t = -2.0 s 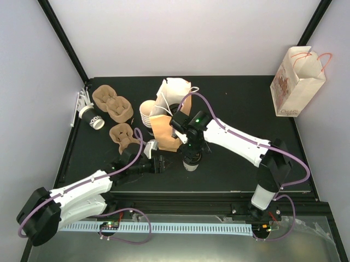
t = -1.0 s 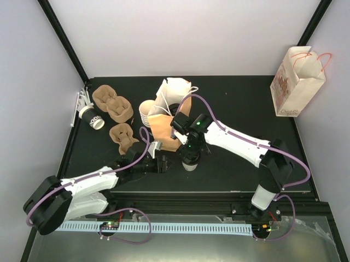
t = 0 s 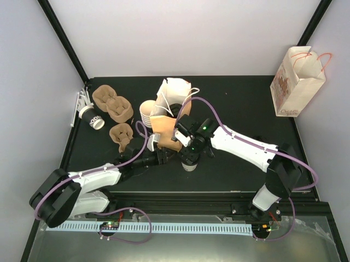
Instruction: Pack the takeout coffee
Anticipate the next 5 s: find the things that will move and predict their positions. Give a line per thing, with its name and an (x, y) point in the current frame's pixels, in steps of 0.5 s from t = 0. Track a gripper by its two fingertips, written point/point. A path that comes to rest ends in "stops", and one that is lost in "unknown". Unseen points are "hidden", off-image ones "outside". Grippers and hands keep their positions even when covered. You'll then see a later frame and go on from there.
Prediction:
white coffee cup with black lid: (190, 160) (190, 162) (193, 168) (196, 174) (196, 174) (195, 173) stops
left gripper: (176, 152)/(176, 154) (179, 154)/(179, 156) (184, 158)/(184, 159) (187, 160)/(187, 161) (177, 161)/(177, 162) (174, 164)/(174, 165) (177, 165)/(177, 167) (181, 167)/(181, 169) (181, 168)/(181, 169) (181, 168)/(181, 170) (180, 165)/(180, 167)
right gripper: (182, 154)/(196, 162) (183, 156)/(196, 164) (186, 162)/(200, 171) (189, 167)/(203, 176) (189, 167)/(203, 177) (188, 166)/(202, 176) (187, 165)/(201, 176) (186, 165)/(200, 175) (185, 165)/(199, 176) (183, 166)/(195, 177) (187, 160)/(197, 173)

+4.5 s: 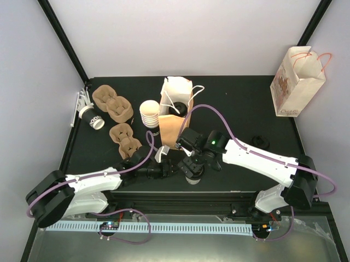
left gripper: (181, 168)/(181, 170) (180, 165)/(180, 166) (179, 162)/(179, 163) (180, 159)/(180, 161) (186, 162)/(186, 164) (191, 166)/(191, 168) stops
right gripper: (183, 166)/(195, 177) (187, 160)/(197, 173) (192, 154)/(198, 169) (196, 148)/(200, 164) (202, 147)/(204, 163) (207, 153)/(208, 168) (203, 156)/(204, 170) (199, 158)/(200, 173) stops

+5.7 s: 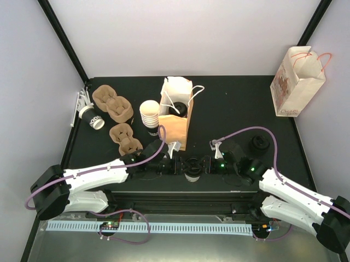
left gripper: (191, 166)/(191, 168) (193, 167)/(193, 169) (194, 168)/(194, 170) (189, 169)/(189, 171) (184, 171)/(184, 173) (182, 171)/(182, 173) (182, 171)/(182, 173) (182, 170)/(182, 173) (183, 169)/(183, 171) (183, 170)/(183, 172) (182, 172)/(182, 174)
right gripper: (197, 157)/(197, 173) (198, 156)/(197, 171) (198, 155)/(197, 170) (198, 157)/(197, 173) (197, 160)/(197, 177) (197, 162)/(196, 177) (196, 164)/(196, 176) (196, 165)/(195, 174) (197, 165)/(195, 172) (194, 162)/(194, 168) (189, 157)/(192, 164)

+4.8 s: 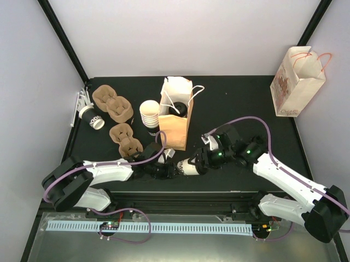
white coffee cup with black lid: (192, 166) (200, 171) (200, 172) (200, 174) (199, 173) (200, 171) (200, 169) (199, 165) (199, 162) stops
left gripper: (182, 172)/(182, 174) (182, 172)/(182, 174) (188, 169)/(187, 178) (195, 166)/(192, 182) (200, 163)/(197, 183) (200, 161)/(199, 182) (197, 160)/(199, 180) (191, 158)/(196, 177) (188, 157)/(194, 175) stops
right gripper: (189, 160)/(192, 165) (190, 153)/(191, 162) (200, 153)/(201, 163) (209, 155)/(209, 165) (215, 157)/(213, 169) (214, 156)/(213, 168) (216, 150)/(215, 161) (213, 147)/(214, 157) (208, 148)/(210, 161) (204, 148)/(208, 162) (204, 149)/(208, 161)

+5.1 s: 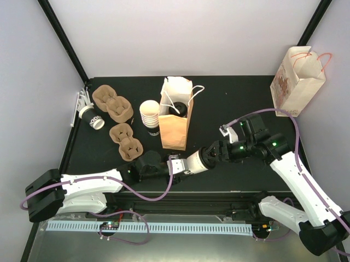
white coffee cup with black lid: (200, 161) (200, 162) (211, 159) (222, 156) (225, 158) (215, 161) (196, 167) (181, 170) (177, 170) (175, 170) (174, 169)
left gripper: (187, 157)/(193, 174) (187, 157)/(193, 175) (182, 151)/(192, 171) (195, 145)/(200, 166) (196, 142)/(202, 163) (186, 142)/(190, 161) (172, 144)/(171, 158) (162, 148)/(159, 158) (160, 155)/(159, 161) (159, 160)/(159, 162) (160, 160)/(160, 162)
right gripper: (204, 149)/(208, 161) (203, 150)/(208, 163) (212, 147)/(218, 163) (219, 146)/(224, 163) (220, 149)/(225, 165) (209, 154)/(216, 169) (190, 162)/(200, 175) (175, 169)/(187, 179) (168, 171)/(182, 180) (164, 172)/(177, 181) (168, 161)/(177, 172)

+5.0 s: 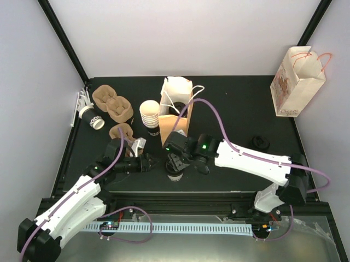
left gripper: (160, 160)/(160, 162) (162, 161)/(162, 163) (164, 161)/(164, 163) (164, 160)/(164, 162) stops
right gripper: (168, 160)/(177, 171) (176, 157)/(178, 170) stops

